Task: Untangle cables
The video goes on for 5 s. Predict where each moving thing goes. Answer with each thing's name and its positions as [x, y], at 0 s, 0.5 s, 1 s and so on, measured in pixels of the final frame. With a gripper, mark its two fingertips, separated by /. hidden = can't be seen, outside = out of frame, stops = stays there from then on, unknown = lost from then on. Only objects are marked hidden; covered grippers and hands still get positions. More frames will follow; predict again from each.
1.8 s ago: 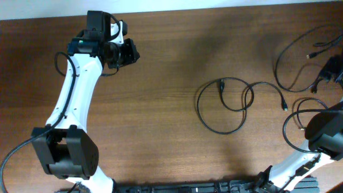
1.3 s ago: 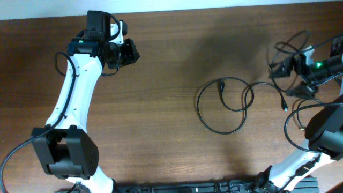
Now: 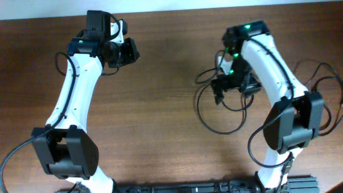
black cable with small plugs: [290, 83] [270, 79] [252, 85] [252, 85] [252, 85] [252, 85] [252, 85] [252, 85] [252, 84] [245, 75] [238, 67]
robot's left gripper: [138, 55]/[139, 55] [176, 44]/[181, 39] [191, 44]/[194, 36] [187, 39]/[191, 44] [162, 42]/[181, 54] [156, 43]/[166, 60] [192, 36]/[200, 61] [198, 40]/[201, 50] [202, 44]/[202, 46] [197, 26]/[197, 26] [168, 11]/[168, 11]
robot's right gripper: [219, 103]/[244, 98] [209, 94]/[233, 85] [204, 97]/[224, 84] [205, 97]/[224, 83] [206, 97]/[226, 83] [206, 97]/[226, 83] [206, 97]/[226, 83] [207, 97]/[227, 83] [207, 97]/[227, 83] [208, 100]/[229, 86] [222, 98]/[248, 87]

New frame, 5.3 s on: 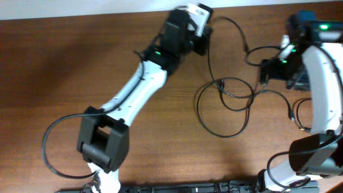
black cable with small plugs: [244, 70] [252, 78] [252, 78] [252, 78] [252, 78] [251, 78] [270, 63] [312, 95] stops
robot's left gripper: [210, 29]/[213, 30] [124, 62]/[148, 59] [120, 68]/[143, 64] [121, 70]/[144, 66] stops
robot's right gripper: [262, 83]/[292, 89] [248, 77]/[272, 84] [232, 84]/[242, 91] [236, 83]/[245, 89] [236, 85]/[245, 91] [240, 88]/[240, 88] [318, 44]/[318, 44] outside [221, 87]/[240, 89] [209, 87]/[223, 88] [211, 90]/[211, 90]

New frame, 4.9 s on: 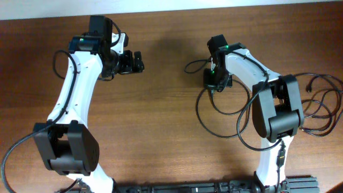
black cable with large connectors: [235, 107] [253, 105] [266, 103] [264, 103] [260, 101] [258, 92] [260, 83] [262, 80] [262, 80] [262, 80] [268, 80]
robot's right gripper: [210, 89]/[211, 89] [276, 53]/[276, 53] outside [247, 85]/[269, 91] [224, 86]/[232, 91] [227, 90]/[227, 90] [304, 29]/[304, 29] [297, 45]/[296, 48] [251, 28]/[267, 41] [216, 66]/[230, 61] [227, 74]/[231, 73]

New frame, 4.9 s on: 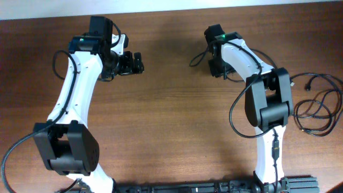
black cable with large connectors: [262, 80] [293, 83] [298, 84] [302, 86] stops
black cable with small plugs: [312, 95] [322, 101] [324, 104] [326, 106] stops
thin coiled black cable: [319, 110] [324, 118] [325, 121] [326, 124] stops
robot's left gripper: [119, 73]/[143, 69] [119, 73]/[143, 69] [118, 69]/[142, 65] [94, 81]/[122, 80] [88, 93]/[117, 90] [82, 100]/[113, 98] stops
robot's right gripper: [221, 74]/[229, 71] [274, 85]/[274, 85] [271, 53]/[290, 60] [221, 62]/[247, 60] [233, 71]/[263, 70] [257, 100]/[289, 103] [254, 101]/[285, 103] [265, 76]/[302, 74] [261, 96]/[297, 94] [260, 98]/[295, 95] [249, 101]/[279, 99]

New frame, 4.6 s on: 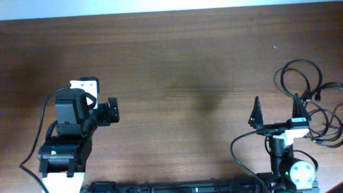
robot's left gripper: [82, 102]/[113, 100] [82, 102]/[113, 100] [82, 102]/[113, 100] [82, 102]/[113, 100] [82, 102]/[113, 100] [81, 105]/[113, 103] [80, 130]/[112, 128] [75, 109]/[107, 106] [86, 111]/[117, 112] [95, 111]/[124, 115] [94, 112]/[123, 114]
robot's right gripper: [258, 97]/[293, 94] [246, 104]/[275, 102] [248, 104]/[277, 104] stops

